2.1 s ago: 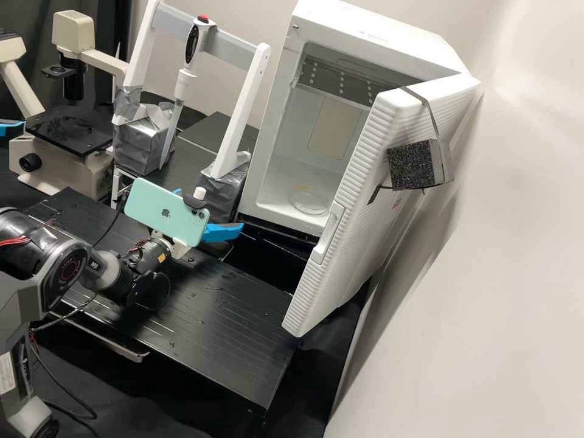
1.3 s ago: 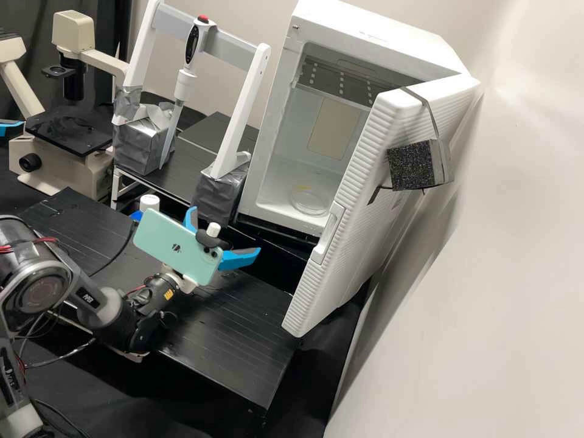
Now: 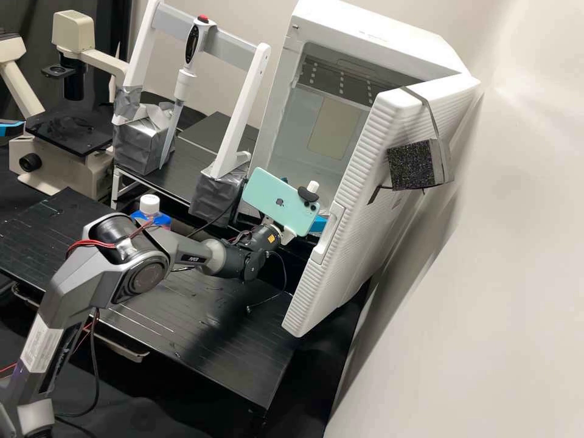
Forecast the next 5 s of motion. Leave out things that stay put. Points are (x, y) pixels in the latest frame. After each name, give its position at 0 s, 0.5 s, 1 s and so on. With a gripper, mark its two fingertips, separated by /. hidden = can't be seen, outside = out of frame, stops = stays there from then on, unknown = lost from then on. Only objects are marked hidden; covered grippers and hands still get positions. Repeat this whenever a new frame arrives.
clear petri dish: (309, 200) (309, 200) (309, 200) (309, 200) (309, 200) (309, 200) (308, 199) (305, 195) (304, 202) (275, 213) (213, 199)
robot's right gripper: (343, 220)/(287, 181) (343, 220)/(288, 182) (338, 227)/(283, 191) (332, 213)/(300, 194) (331, 214)/(298, 194) (329, 214)/(297, 194) (328, 214)/(296, 194) (325, 206)/(292, 186) (326, 206)/(292, 184) (313, 234)/(278, 208) (243, 212)/(201, 193)

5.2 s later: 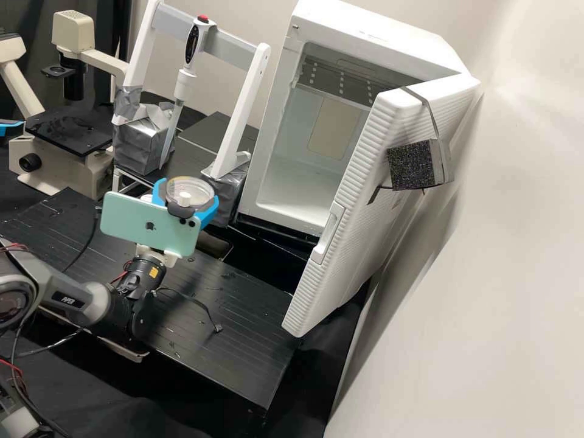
clear petri dish: (189, 193) (120, 164) (62, 124) (44, 111) (54, 115) (64, 118) hidden hidden hidden hidden (68, 119)
robot's right gripper: (215, 200)/(170, 184) (150, 166)/(99, 160) (93, 120)/(40, 123) (75, 106)/(25, 108) (79, 114)/(33, 112) (90, 125)/(47, 120) (90, 121)/(48, 116) (96, 119)/(55, 115) (110, 123)/(39, 117) (108, 129)/(36, 125) (112, 128)/(34, 125)

